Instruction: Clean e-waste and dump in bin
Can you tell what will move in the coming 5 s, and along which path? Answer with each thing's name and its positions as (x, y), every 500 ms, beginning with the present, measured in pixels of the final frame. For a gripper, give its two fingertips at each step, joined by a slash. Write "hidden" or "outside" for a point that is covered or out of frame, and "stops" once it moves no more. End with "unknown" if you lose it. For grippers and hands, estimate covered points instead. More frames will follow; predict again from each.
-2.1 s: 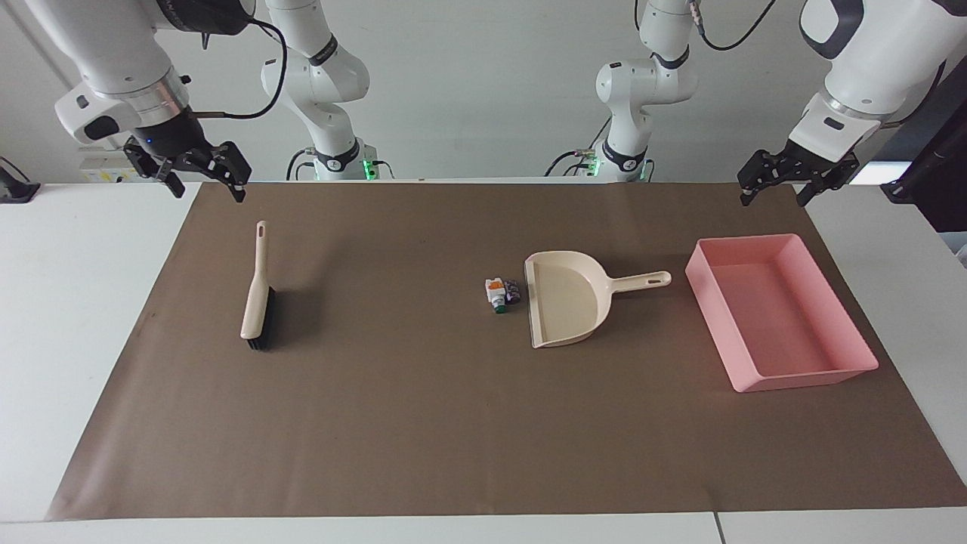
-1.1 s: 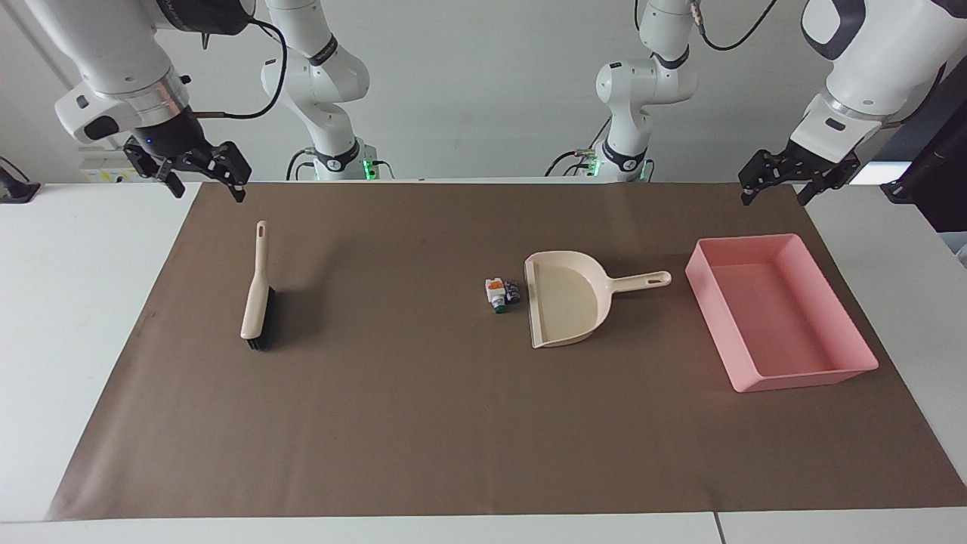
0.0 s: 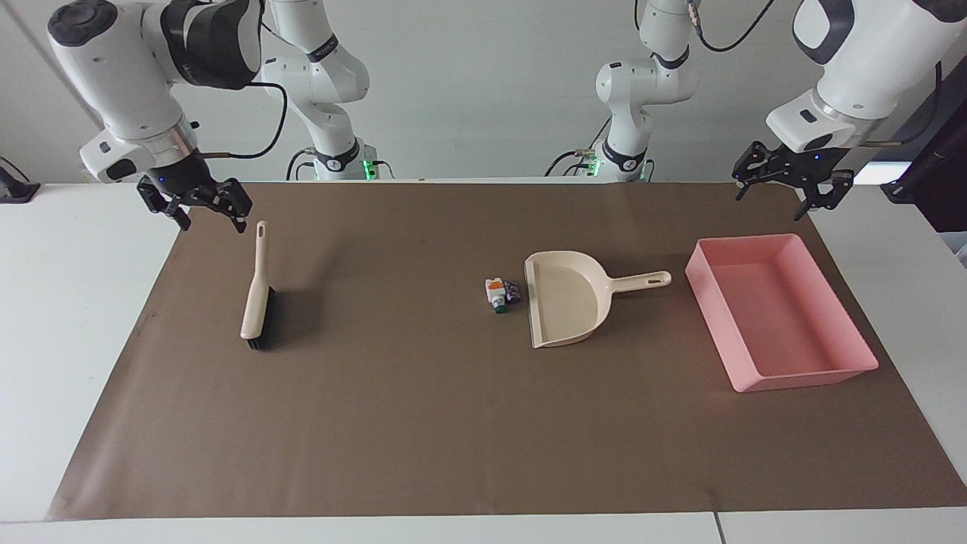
beige hand brush: (258, 295) (258, 295) (258, 295) (258, 295) (258, 295) (258, 295) (255, 296) (268, 295) (364, 287) (433, 277) (471, 272)
robot's left gripper: (744, 196)/(798, 214) (720, 223)/(758, 257) (672, 245)/(696, 280) (641, 266)/(657, 298) (629, 269)/(642, 300) (622, 274)/(633, 301) (622, 283)/(626, 295) (629, 284)/(633, 296) (641, 279)/(644, 291) (630, 271)/(633, 283) (626, 269)/(629, 281)
robot's right gripper: (188, 227)/(240, 229) (221, 246)/(266, 246) (232, 257)/(273, 255) (237, 257)/(276, 255) (239, 258)/(275, 256) (252, 260)/(269, 259) (254, 260)/(266, 259) (263, 252)/(276, 251) (353, 247)/(365, 246) (430, 234)/(440, 233) (459, 238)/(469, 238)

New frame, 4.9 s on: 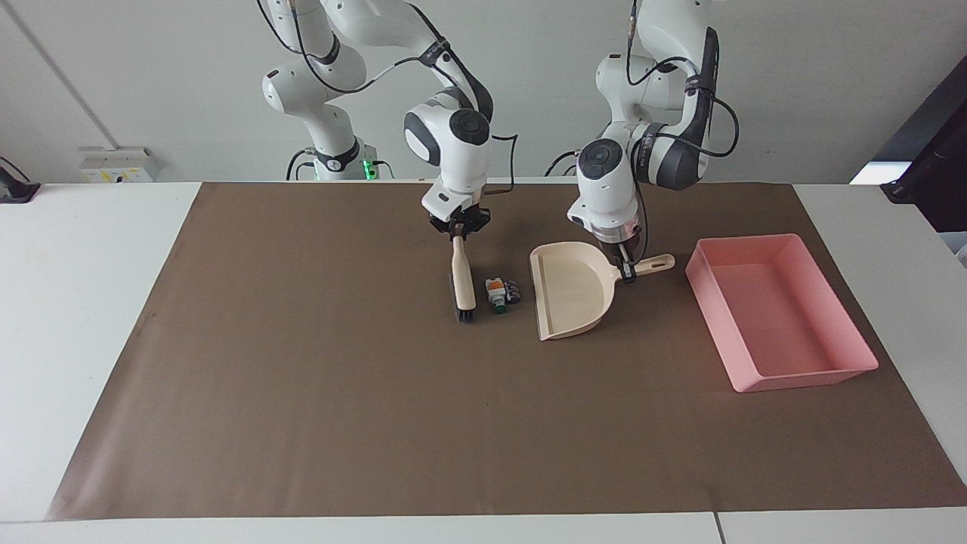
beige hand brush: (462, 274) (500, 268) (544, 260) (524, 244) (427, 257) (320, 279) (265, 296) stops
beige dustpan: (580, 286) (576, 286) (576, 286) (574, 288) (570, 287) (605, 282) (664, 271) (735, 260) (789, 260) (829, 273) (846, 278)
white and green push-button switch: (496, 295) (515, 295) (559, 290) (557, 291) (552, 289) (585, 284) (646, 272) (720, 260) (775, 261) (814, 273) hidden
small black electronic component: (512, 292) (529, 289) (574, 287) (572, 290) (566, 289) (601, 284) (664, 273) (747, 263) (812, 264) (856, 274) (780, 295)
robot's left gripper: (626, 270)/(630, 281) (622, 268)/(626, 280) (622, 268)/(626, 280) (620, 272)/(623, 284) (616, 277)/(618, 289) (646, 273)/(650, 286) (724, 259)/(730, 272) (806, 243)/(814, 256) (849, 240)/(859, 253) (900, 248)/(909, 260) (912, 251)/(920, 264)
robot's right gripper: (452, 239)/(462, 239) (489, 238)/(499, 238) (536, 226)/(546, 224) (525, 207)/(536, 205) (430, 213)/(441, 214) (308, 233)/(321, 233) (260, 255)/(272, 255) (269, 260)/(281, 259) (267, 260)/(278, 259) (268, 260)/(279, 259) (259, 261)/(286, 260)

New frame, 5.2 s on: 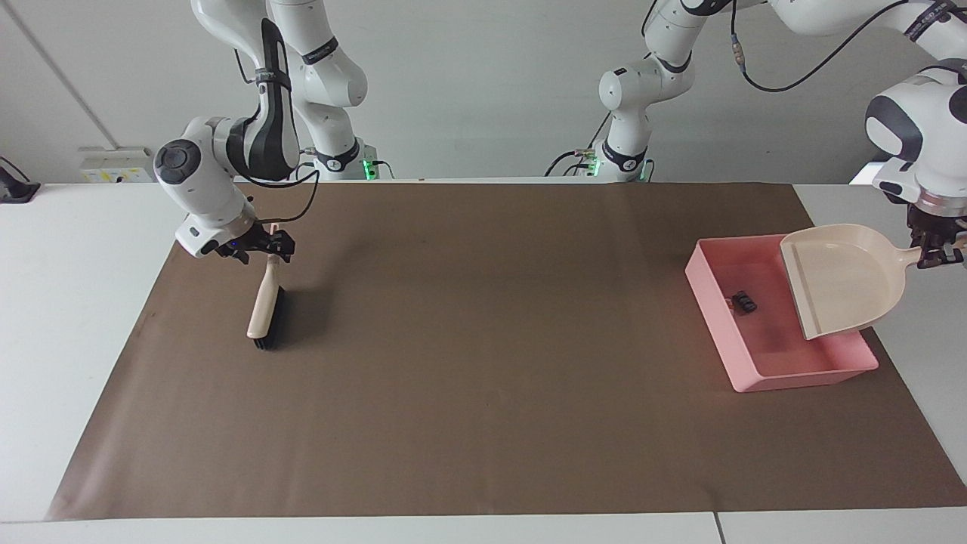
beige dustpan: (849, 278) (872, 263) (844, 253) (765, 253) (656, 268) (587, 281) (567, 288) stops
robot's left gripper: (924, 248)/(931, 262) (952, 227)/(957, 243) (932, 215)/(938, 230) (847, 229)/(853, 243) (708, 254)/(710, 267) (628, 267)/(629, 279) (610, 278)/(612, 290) (609, 277)/(613, 294) (634, 251)/(662, 278) (681, 249)/(726, 259) (737, 223)/(789, 228)
robot's right gripper: (249, 262)/(286, 260) (208, 270)/(257, 269) (195, 224)/(249, 230) (168, 206)/(223, 215) (176, 197)/(230, 206) (185, 197)/(239, 206) stops

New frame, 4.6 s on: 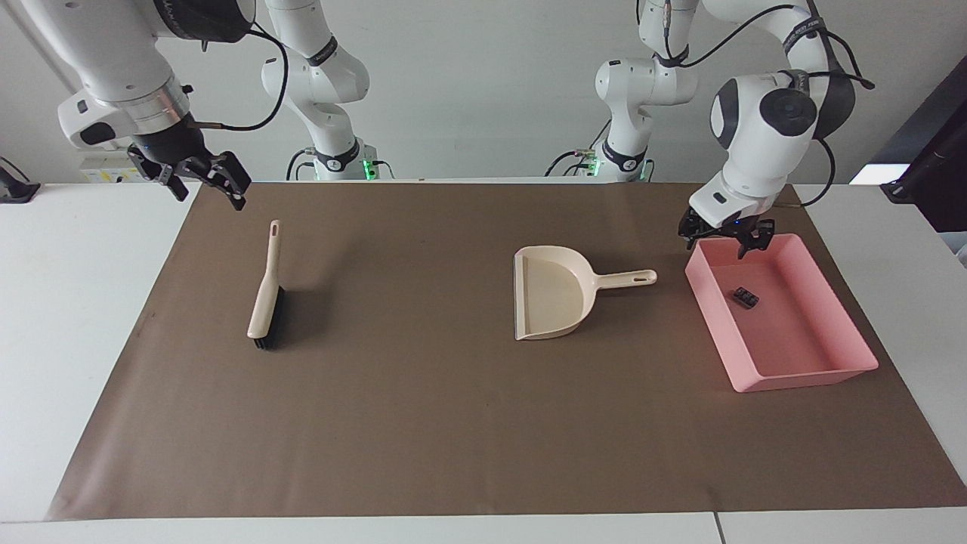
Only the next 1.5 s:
robot's left gripper: (693, 246)/(739, 254) (742, 216)/(795, 222) (750, 199)/(802, 200) (756, 187)/(806, 187)

